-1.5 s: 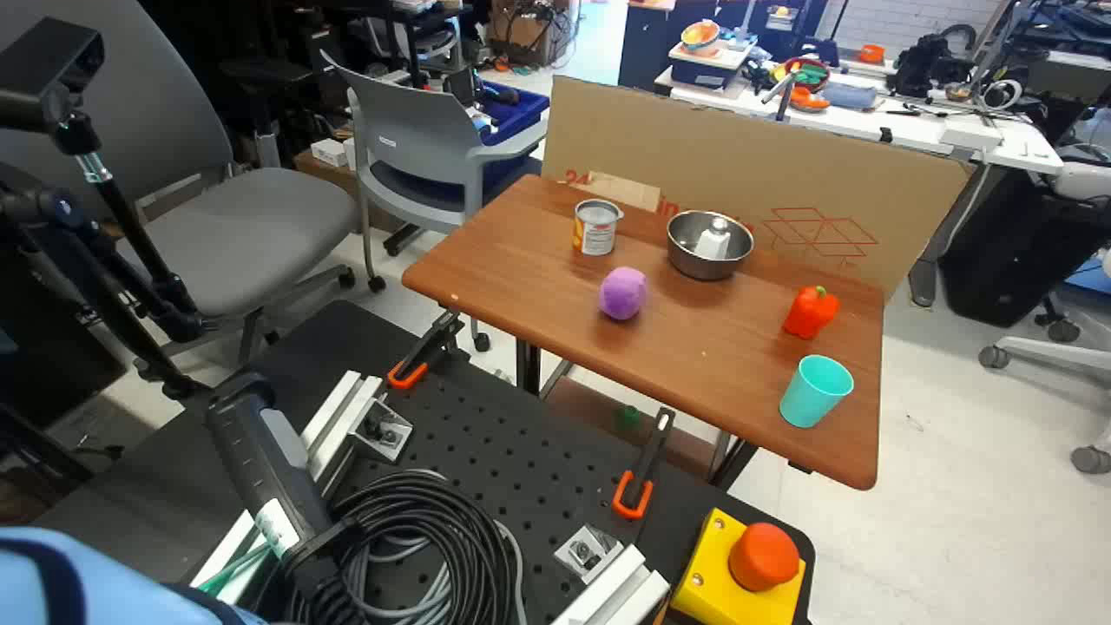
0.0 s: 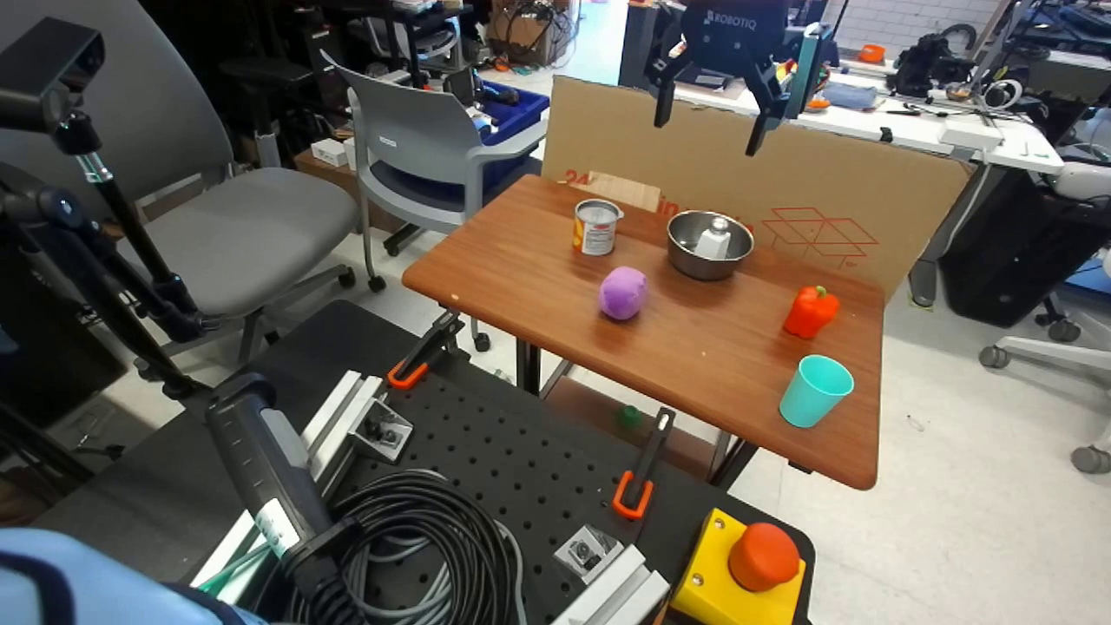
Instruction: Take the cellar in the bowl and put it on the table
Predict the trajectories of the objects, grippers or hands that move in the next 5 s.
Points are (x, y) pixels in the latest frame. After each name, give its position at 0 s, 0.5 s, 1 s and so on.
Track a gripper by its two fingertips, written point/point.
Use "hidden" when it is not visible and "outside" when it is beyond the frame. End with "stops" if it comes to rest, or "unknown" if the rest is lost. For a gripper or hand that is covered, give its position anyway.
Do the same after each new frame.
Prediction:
white salt cellar: (712, 241) (712, 241) (712, 241) (711, 241) (710, 241) (704, 220) (659, 176) (583, 125) (526, 191) (521, 230) (530, 259)
gripper: (750, 152)/(666, 127) (767, 184)/(692, 162) (766, 209)/(698, 188) (762, 235)/(699, 214) (738, 239)/(695, 224) (723, 231)/(704, 223) (688, 128)/(669, 119) (603, 107)/(584, 97) (541, 183)/(522, 174) (537, 221)/(516, 214) (546, 249)/(525, 244)

